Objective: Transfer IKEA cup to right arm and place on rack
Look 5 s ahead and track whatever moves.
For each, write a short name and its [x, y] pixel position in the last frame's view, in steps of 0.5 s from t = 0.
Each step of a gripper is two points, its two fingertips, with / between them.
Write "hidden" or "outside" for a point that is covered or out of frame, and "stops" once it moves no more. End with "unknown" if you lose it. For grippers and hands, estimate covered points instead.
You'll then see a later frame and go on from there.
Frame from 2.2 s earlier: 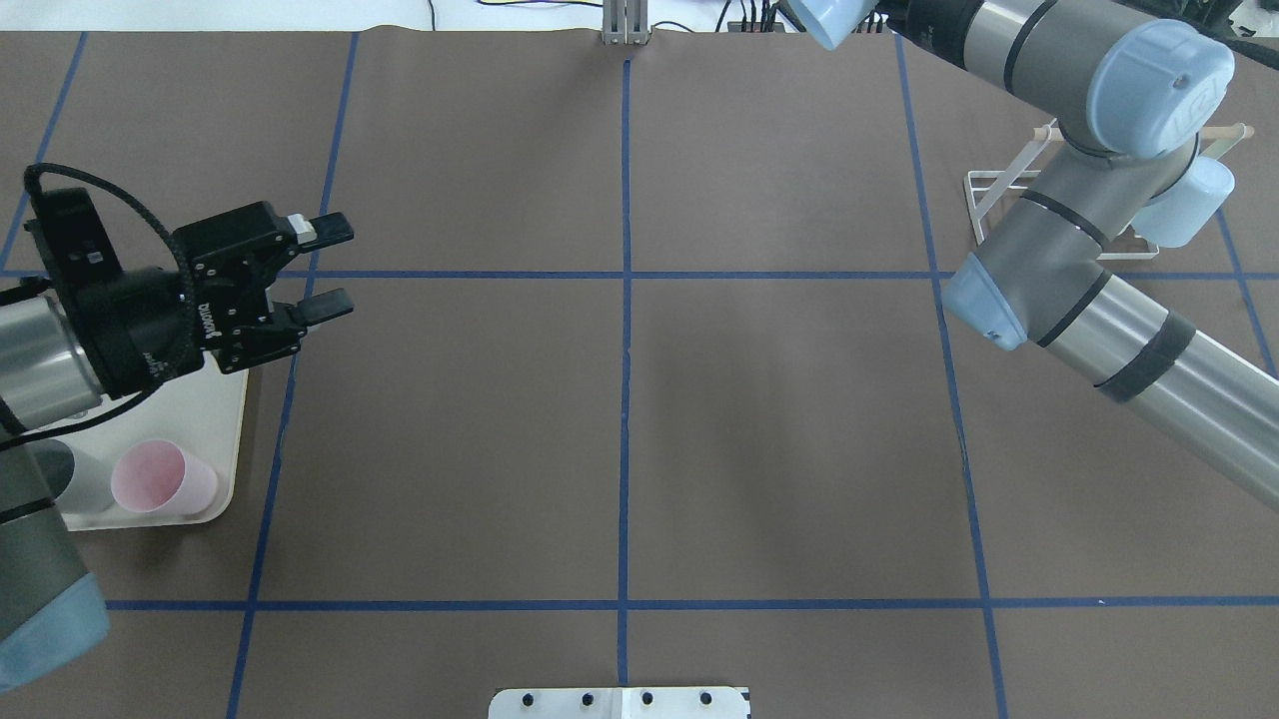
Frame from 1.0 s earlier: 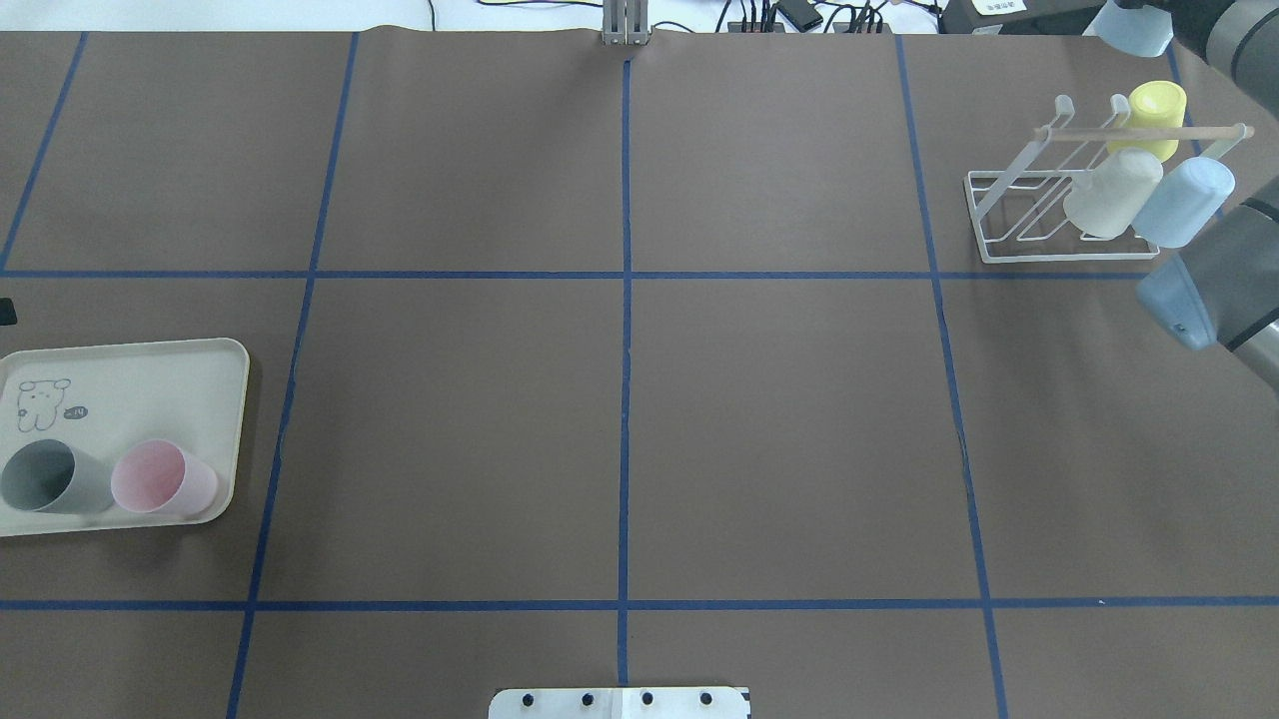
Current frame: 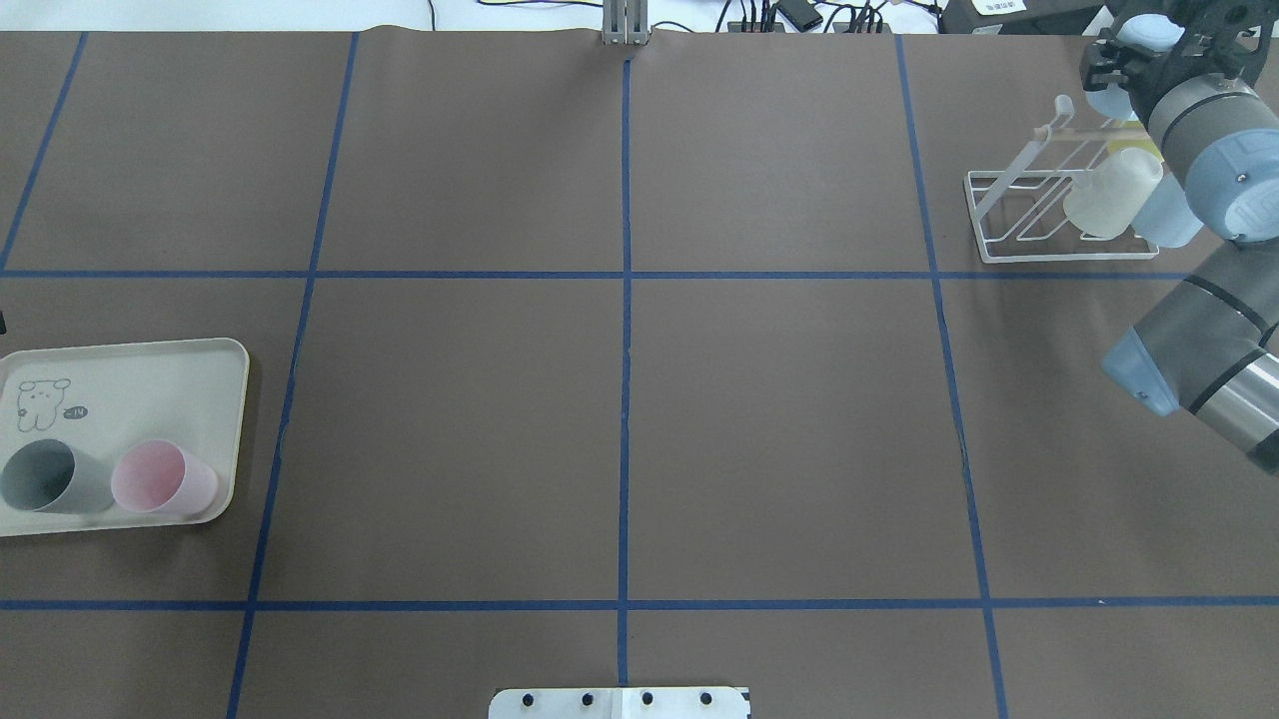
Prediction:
light blue cup: [1129, 66] [1137, 69] [1145, 68] [1138, 77] [1128, 85] [1133, 64] [1138, 43] [1142, 28] [1146, 40] [1144, 61] [1135, 74]
robot's right gripper: [1102, 38]/[1164, 33] [1114, 40]/[1176, 35] [1122, 37]/[1185, 33] [1112, 48]/[1174, 44] [1095, 65]/[1156, 59] [1099, 50]/[1160, 45] [1115, 10]/[1178, 7] outside outside/[1195, 1] [1127, 31]/[1187, 38] [1114, 41]/[1173, 47]

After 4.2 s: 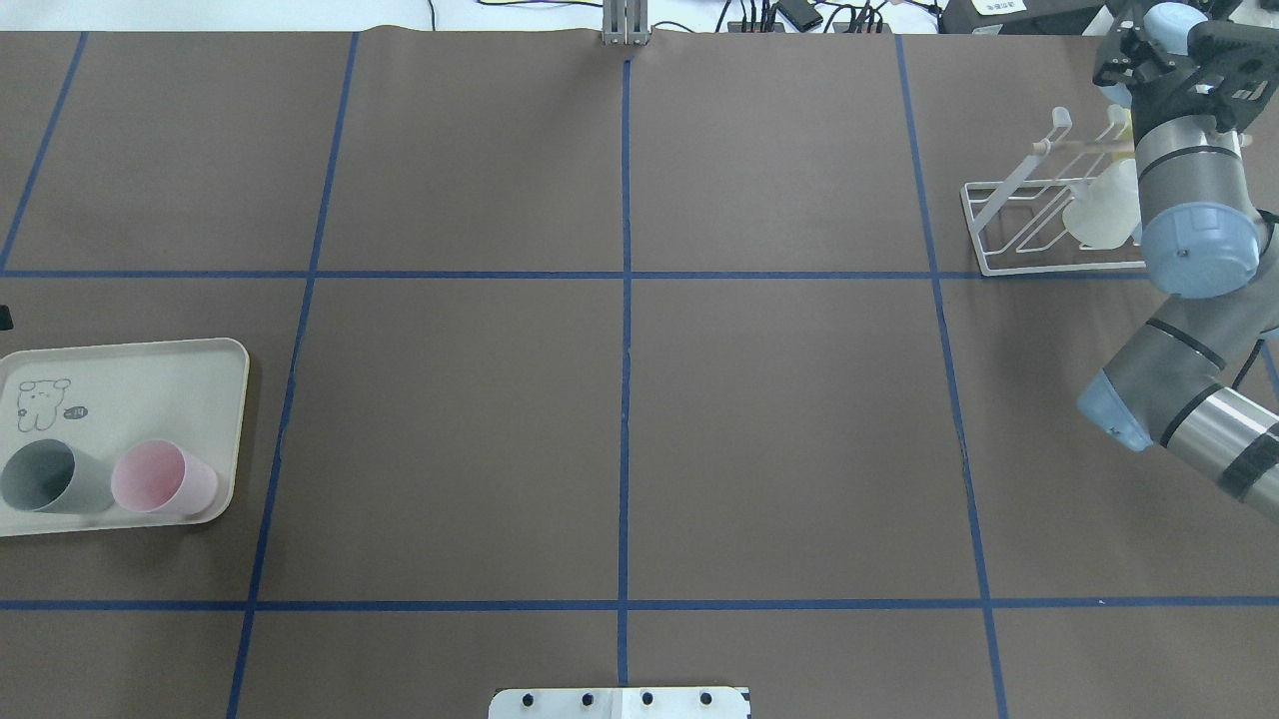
light blue cup: [1149, 54] [1140, 67] [1130, 80] [1121, 90] [1114, 96] [1115, 99] [1128, 97] stops
robot's right gripper: [1132, 14]/[1193, 21] [1121, 38]/[1180, 44] [1112, 43]/[1170, 49] [1105, 51]/[1163, 57] [1093, 60]/[1151, 66] [1096, 63]/[1153, 69] [1107, 61]/[1165, 67] [1126, 50]/[1185, 56] [1128, 48]/[1187, 54] [1127, 57]/[1185, 63] [1121, 59]/[1179, 65]

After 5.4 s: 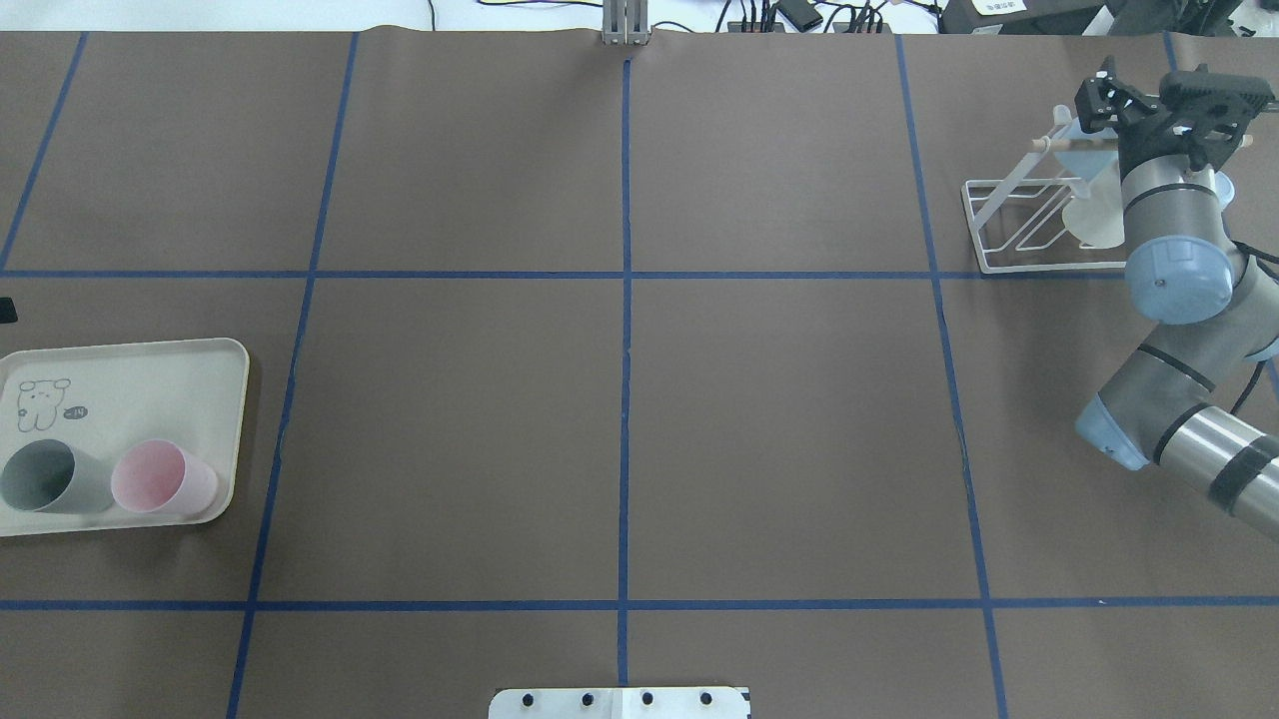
robot's left gripper: outside/[15, 313] outside/[16, 311] outside/[25, 312] outside/[15, 347] outside outside outside outside/[0, 463] outside/[29, 471] outside/[43, 471] [25, 456]/[29, 457]
robot's right gripper: [1108, 62]/[1190, 69] [1113, 32]/[1199, 37] outside outside outside outside outside stops

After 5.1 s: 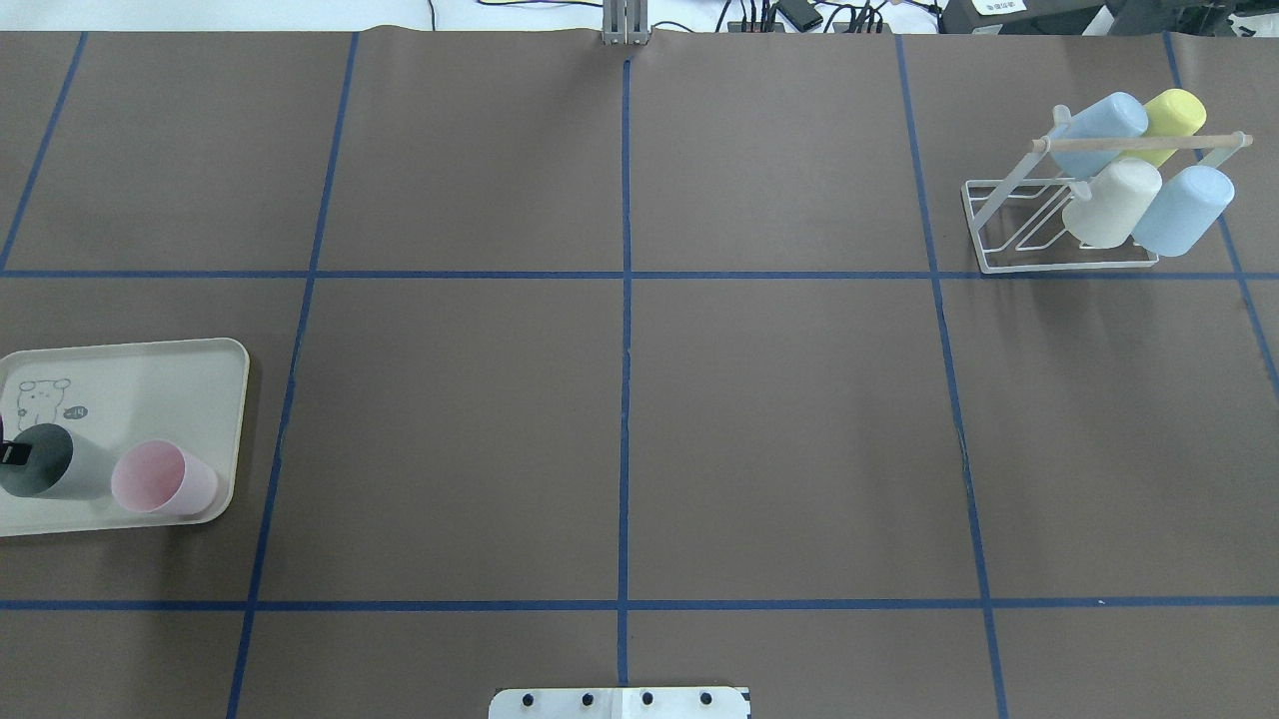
grey cup: [56, 463] [40, 404] [43, 235] [114, 89] [233, 58] [350, 42] [383, 49] [477, 94] [546, 130] [573, 153] [595, 175]
robot's left gripper: [25, 455]/[27, 455] outside outside [68, 110]/[69, 108] [212, 94]/[212, 92] [333, 88]/[333, 86] [376, 98]/[375, 96] [485, 150]/[484, 148] [545, 182]/[543, 180] [580, 213]/[578, 211] [599, 230]/[598, 228]
robot's right gripper: outside outside outside outside/[990, 23] outside/[862, 57] [716, 51]/[750, 130] [644, 104]/[672, 183] [623, 105]/[651, 185] [620, 101]/[647, 183] [615, 107]/[642, 188] [609, 118]/[638, 198]

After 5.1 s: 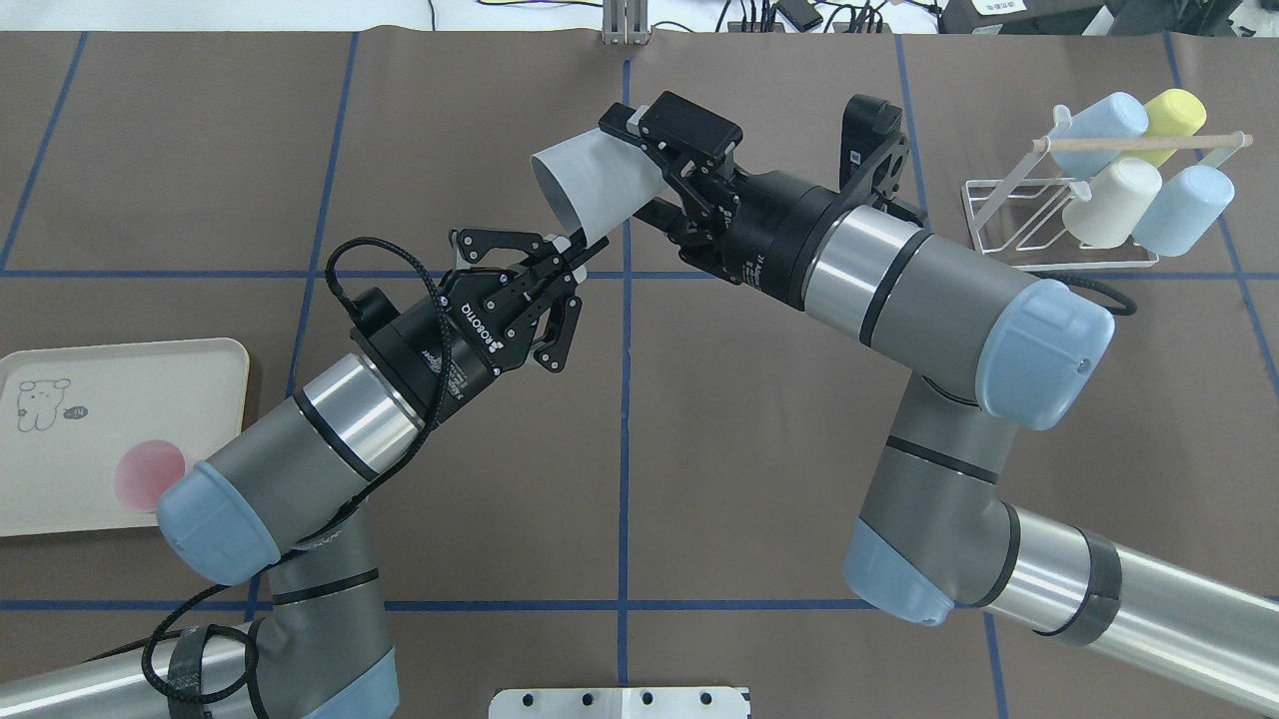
grey cup: [600, 180] [606, 185] [611, 188] [611, 189] [623, 168] [670, 115] [784, 62] [925, 28] [1072, 50] [1137, 97] [1121, 132]
robot's left gripper: [600, 232]/[599, 230] [606, 239]/[604, 236] [613, 238]/[612, 236] [615, 239]/[613, 235] [622, 258]/[593, 206] [596, 281]/[539, 184] [502, 301]/[456, 214] [404, 317]/[379, 247] [295, 311]/[290, 256] [209, 304]/[216, 258] [200, 306]/[208, 261]
robot's right gripper: [608, 120]/[636, 200] [606, 123]/[634, 202] [606, 123]/[634, 202] [603, 129]/[627, 194] [606, 123]/[628, 182] [662, 43]/[680, 107] [758, 5]/[789, 55] outside/[952, 13] [1049, 6]/[1109, 24] [1106, 68]/[1172, 77] [1088, 116]/[1154, 121]

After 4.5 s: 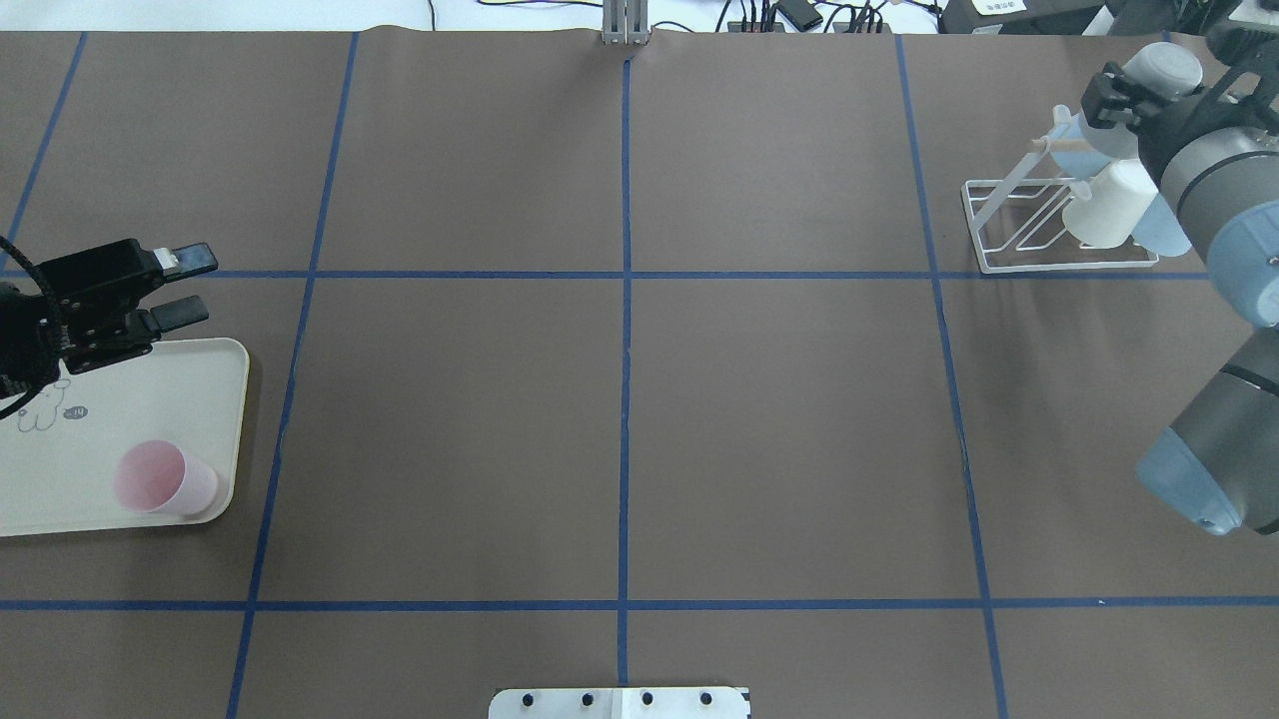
grey cup: [1139, 100] [1120, 133] [1102, 166] [1082, 186] [1048, 217] stops
robot's left gripper: [208, 304]/[215, 258] [200, 306]/[208, 261] [202, 306]/[211, 261] [205, 305]/[214, 260] [204, 306]/[213, 262] [150, 302]/[179, 268] [12, 364]/[69, 361] [5, 426]/[70, 438] [70, 447]/[136, 462] [104, 436]/[165, 449] [99, 442]/[159, 456]
robot's right gripper: [1106, 71]/[1172, 80] [1087, 118]/[1152, 123] [1066, 142]/[1130, 145] [1055, 149]/[1119, 152] [1034, 151]/[1121, 152] [1016, 143]/[1102, 142] [995, 154]/[1078, 153] [975, 177]/[1052, 179] [938, 203]/[1009, 207] [917, 202]/[986, 210] [909, 200]/[977, 210]

